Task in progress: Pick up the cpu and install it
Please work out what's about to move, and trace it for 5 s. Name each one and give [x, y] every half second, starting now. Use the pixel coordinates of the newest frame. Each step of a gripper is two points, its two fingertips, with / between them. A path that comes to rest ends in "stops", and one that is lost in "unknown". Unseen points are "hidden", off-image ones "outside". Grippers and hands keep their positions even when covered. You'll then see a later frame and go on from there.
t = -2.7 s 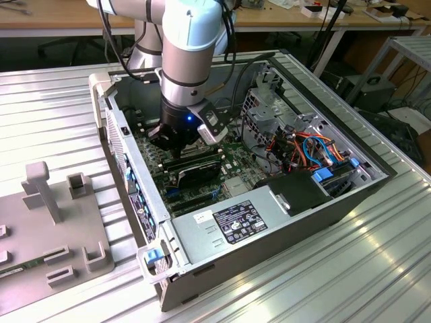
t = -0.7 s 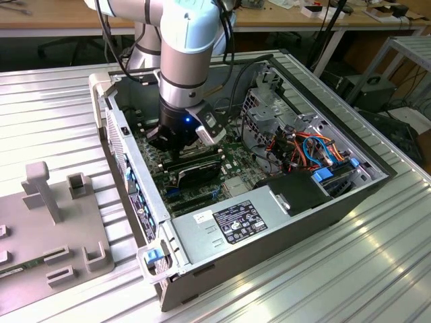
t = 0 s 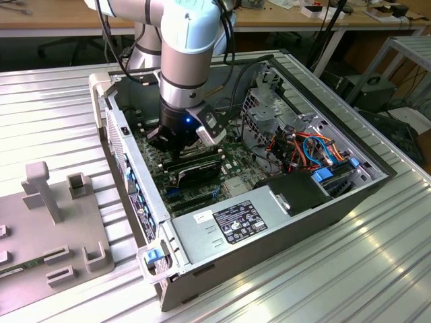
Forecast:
gripper: [175, 156]/[175, 156] [175, 153]/[175, 153] [176, 150]/[175, 151] [176, 150]/[176, 150] [177, 149]/[177, 150] [181, 148]/[181, 149] [186, 147]/[186, 147] [191, 146]/[191, 146] [191, 144]/[190, 144] [188, 140]/[188, 140] [187, 138]/[187, 138]

